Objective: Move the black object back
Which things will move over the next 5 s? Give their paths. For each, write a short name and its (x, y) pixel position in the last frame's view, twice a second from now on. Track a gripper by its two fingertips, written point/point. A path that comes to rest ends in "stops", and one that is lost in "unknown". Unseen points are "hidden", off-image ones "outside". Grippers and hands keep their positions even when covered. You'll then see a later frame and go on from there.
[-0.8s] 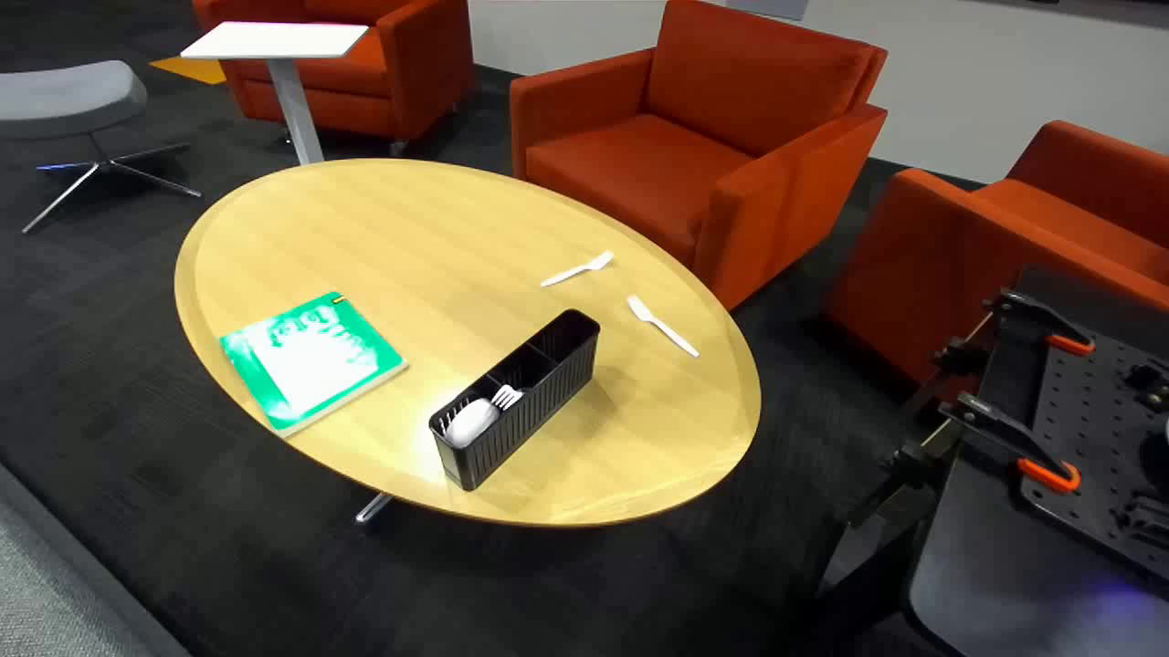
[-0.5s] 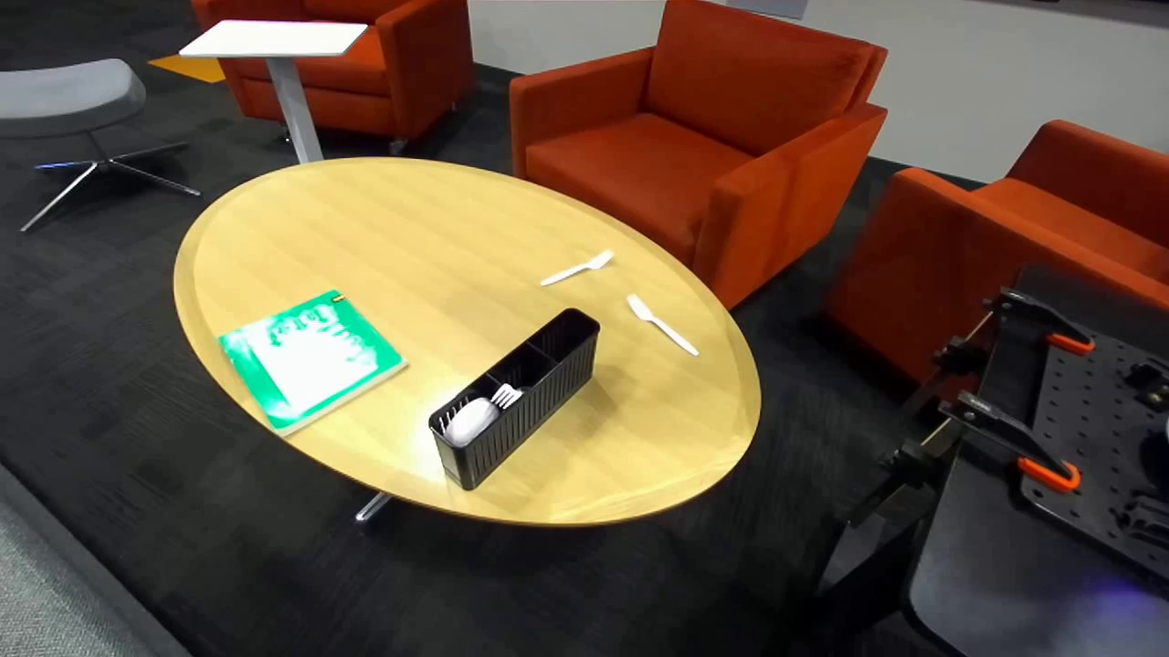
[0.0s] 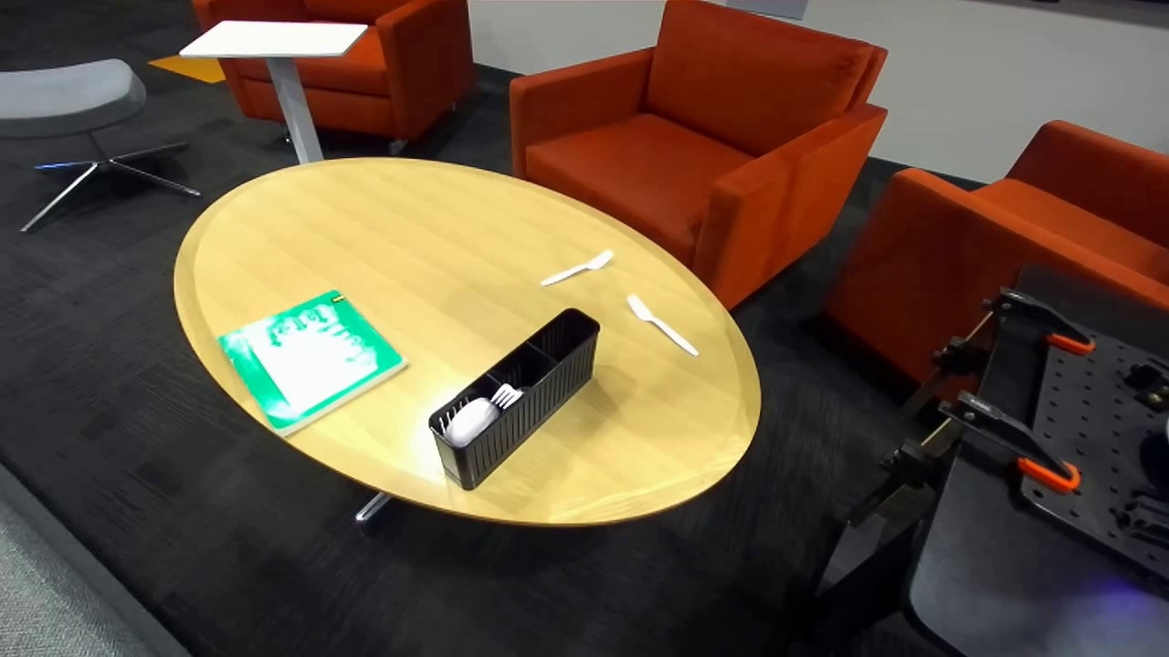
black cutlery caddy: (517, 398) (517, 398) (517, 398) (517, 398) (517, 398) (517, 398) (517, 398) (517, 398) (515, 393) (509, 380) (503, 367)
gripper: outside (717, 58)/(746, 106) (690, 155)/(734, 196) (682, 162)/(728, 206) (619, 246)/(676, 289) (598, 308)/(657, 340) (573, 327)/(628, 358) (559, 342)/(610, 374) (559, 358)/(591, 379) (569, 371)/(573, 373) (558, 352)/(560, 354)

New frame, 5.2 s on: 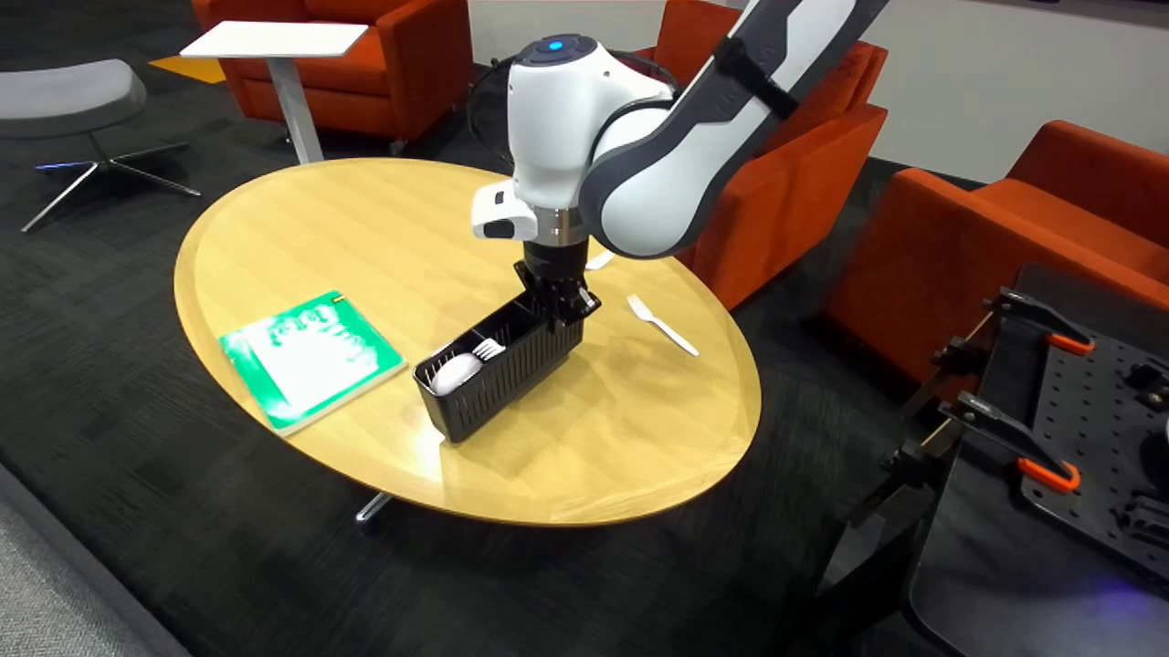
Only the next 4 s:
black cutlery caddy: (500, 361) (494, 315) (491, 314) (489, 333) (486, 339) stops
gripper: (555, 329)/(558, 330) (546, 278)/(548, 280) (539, 272)/(542, 274) (535, 296)/(538, 297) (529, 310)/(535, 312) (509, 296)/(544, 311) (503, 279)/(555, 300) (493, 245)/(545, 278) (538, 190)/(590, 236)

